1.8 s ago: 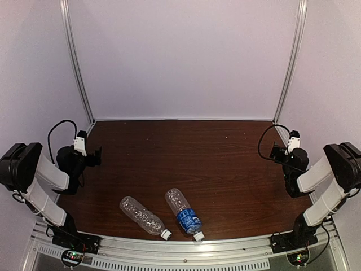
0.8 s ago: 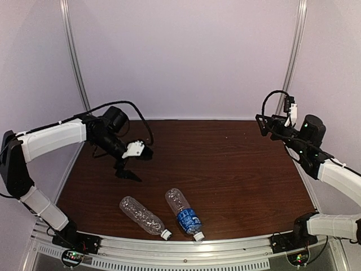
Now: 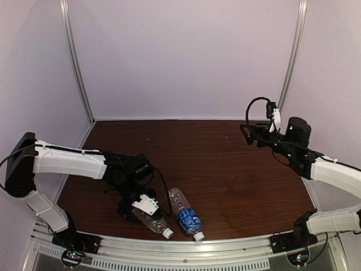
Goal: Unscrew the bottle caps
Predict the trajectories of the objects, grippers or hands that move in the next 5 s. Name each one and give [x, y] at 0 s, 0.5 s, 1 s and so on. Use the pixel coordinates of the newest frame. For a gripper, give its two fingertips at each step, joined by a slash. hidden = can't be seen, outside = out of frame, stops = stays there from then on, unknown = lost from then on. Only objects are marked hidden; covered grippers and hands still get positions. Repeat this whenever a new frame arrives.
clear plastic bottle: [148, 217] [153, 213] [153, 190] [152, 153] [151, 135] [151, 135] [151, 135] [151, 135] [150, 139] [151, 145] [154, 139]
blue-labeled plastic bottle: [186, 213] [187, 212] [194, 210] [187, 210] [174, 213] stops
white cap with blue top: [169, 234] [176, 224] [180, 194] [180, 146] [178, 122] [178, 122] [178, 121] [178, 120] [178, 124] [178, 131] [180, 126]
white cap with blue top: [199, 237] [201, 236] [203, 234] [196, 235] [183, 237] stops
left gripper: [131, 221]/[150, 208] [140, 216]/[153, 206] [147, 196]/[153, 184] [152, 162]/[152, 148] [153, 144]/[151, 130] [153, 143]/[151, 129] [153, 143]/[151, 128] [152, 143]/[151, 129] [151, 148]/[150, 133] [151, 155]/[150, 139] [153, 148]/[151, 133]
right gripper: [249, 144]/[240, 126] [246, 144]/[236, 127] [234, 138]/[223, 122] [204, 127]/[196, 118] [181, 122]/[176, 119] [177, 119]/[174, 117] [177, 118]/[175, 115] [177, 120]/[177, 117] [176, 126]/[178, 119] [176, 132]/[177, 120] [183, 116]/[180, 112]

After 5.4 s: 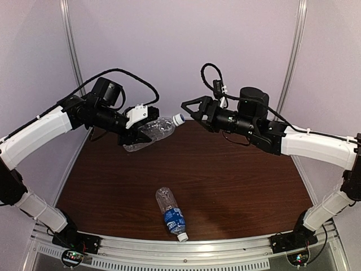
clear plastic bottle: [152, 133] [151, 132] [150, 133] [149, 138] [150, 146] [152, 144] [153, 135] stops
white cap with blue top: [179, 119] [178, 119] [178, 120] [177, 125] [178, 133] [180, 131] [181, 121] stops
left gripper: [152, 141]/[151, 126] [152, 139]/[150, 125] [151, 140]/[150, 126] [151, 146]/[149, 131] [150, 154]/[149, 138] [152, 152]/[150, 136] [153, 142]/[151, 128] stops
right gripper: [184, 108]/[181, 104] [178, 115]/[176, 112] [176, 118]/[175, 115] [175, 125]/[175, 120] [175, 137]/[180, 122] [177, 131]/[179, 111] [180, 113]/[178, 106] [180, 114]/[178, 111] [177, 116]/[176, 113] [176, 118]/[175, 115] [177, 120]/[176, 116]

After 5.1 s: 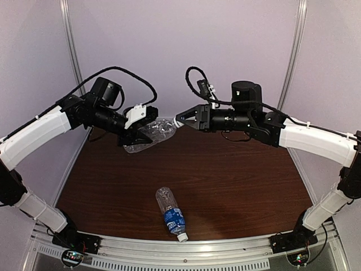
clear plastic bottle: [151, 135] [153, 145] [153, 149] [153, 144] [153, 138] [153, 137] [152, 141] [154, 147] [155, 150] [154, 150] [147, 148]
white cap with blue top: [179, 121] [181, 134] [182, 139] [182, 134] [181, 127] [181, 126] [181, 131] [183, 138] [190, 142] [198, 133] [215, 131]
left gripper: [153, 142]/[151, 128] [153, 153]/[151, 138] [153, 156]/[152, 141] [153, 151]/[152, 137] [153, 145]/[152, 131] [153, 144]/[152, 130] [153, 148]/[151, 133] [154, 154]/[152, 139] [154, 158]/[152, 143] [152, 158]/[152, 143] [146, 155]/[145, 141]
right gripper: [177, 120]/[177, 116] [179, 138]/[182, 128] [183, 141]/[186, 121] [185, 128]/[186, 113] [183, 120]/[181, 117] [181, 124]/[180, 121] [181, 131]/[182, 126] [183, 142]/[185, 132] [190, 148]/[190, 135] [196, 139]/[198, 127] [212, 134]/[217, 127]

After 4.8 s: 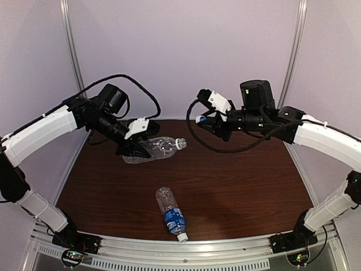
clear plastic bottle: [153, 150] [139, 145] [124, 157] [123, 160] [123, 160] [121, 159] [121, 158] [121, 158] hidden [121, 158] [121, 158]
blue-labeled plastic bottle: [171, 213] [171, 213] [171, 213] [171, 213] [171, 213] [171, 213] [171, 213] [171, 213] [171, 213] [171, 216] [175, 177]
white cap with blue top: [201, 120] [236, 147] [242, 161] stops
white cap with blue top: [183, 237] [183, 237] [183, 237] [183, 237] [183, 237] [183, 237] [183, 237] [183, 237] [183, 237] [190, 234] [202, 180]
left gripper: [151, 157]/[151, 143] [138, 152]/[137, 138] [124, 163]/[122, 152] [124, 171]/[118, 152] [125, 172]/[117, 152] [126, 167]/[121, 148] [145, 173]/[145, 153] [155, 202]/[172, 189] [158, 217]/[181, 208] [165, 219]/[177, 212] [171, 186]/[175, 172]
right gripper: [198, 124]/[202, 115] [234, 148]/[239, 146] [239, 162]/[246, 160] [237, 166]/[248, 162] [234, 166]/[254, 161] [233, 158]/[256, 153] [232, 148]/[234, 140] [232, 147]/[228, 139] [231, 149]/[225, 142] [230, 150]/[224, 143] [225, 127]/[220, 121]

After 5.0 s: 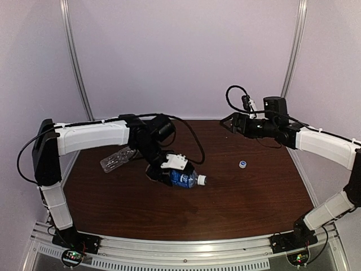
blue-labeled plastic bottle: [175, 177] [162, 138] [160, 137] [159, 136] [158, 137] [157, 149] [156, 148] [154, 138] [154, 135] [154, 137] [157, 148]
white cap with blue top: [202, 180] [191, 126] [188, 124] [187, 124] [187, 126] [186, 139] [185, 139] [183, 128] [183, 125] [184, 127] [187, 140]
left gripper: [171, 186]/[175, 172] [164, 150]/[161, 132] [163, 147]/[160, 130] [162, 147]/[159, 130] [160, 149]/[158, 132] [157, 161]/[156, 142] [156, 161]/[155, 142] [156, 150]/[154, 132] [156, 147]/[154, 129] [157, 149]/[154, 131] [157, 160]/[156, 141]
right gripper: [225, 126]/[220, 121] [193, 108]/[191, 105] [187, 127]/[187, 123] [185, 126]/[186, 122] [185, 128]/[186, 122] [188, 148]/[187, 128] [187, 149]/[186, 125] [183, 127]/[182, 118] [180, 124]/[180, 120] [182, 129]/[184, 124] [187, 146]/[188, 134]

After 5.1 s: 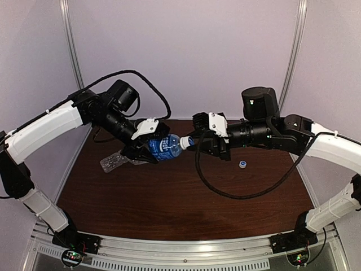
blue-labeled plastic bottle: [157, 150] [155, 148] [155, 142] [154, 140] [154, 139] [154, 139] [157, 146] [160, 152] [156, 151] [156, 135] [156, 134]
white cap with blue top: [187, 142] [184, 141] [183, 133] [182, 130] [182, 129] [183, 129] [187, 139] [192, 148] [186, 147] [185, 126] [184, 126]
left gripper: [157, 162]/[156, 143] [154, 161]/[154, 142] [155, 153]/[154, 135] [154, 150]/[153, 133] [155, 150]/[154, 132] [156, 151]/[154, 133] [158, 159]/[156, 140] [159, 165]/[158, 146] [154, 163]/[155, 144] [157, 145]/[156, 128] [157, 145]/[156, 128]
right gripper: [187, 148]/[188, 135] [190, 140]/[201, 113] [182, 125]/[182, 122] [180, 129]/[181, 126] [182, 130]/[182, 126] [182, 131]/[183, 127] [187, 144]/[189, 135] [191, 154]/[193, 141] [192, 145]/[203, 119] [184, 128]/[185, 124] [181, 128]/[182, 124]

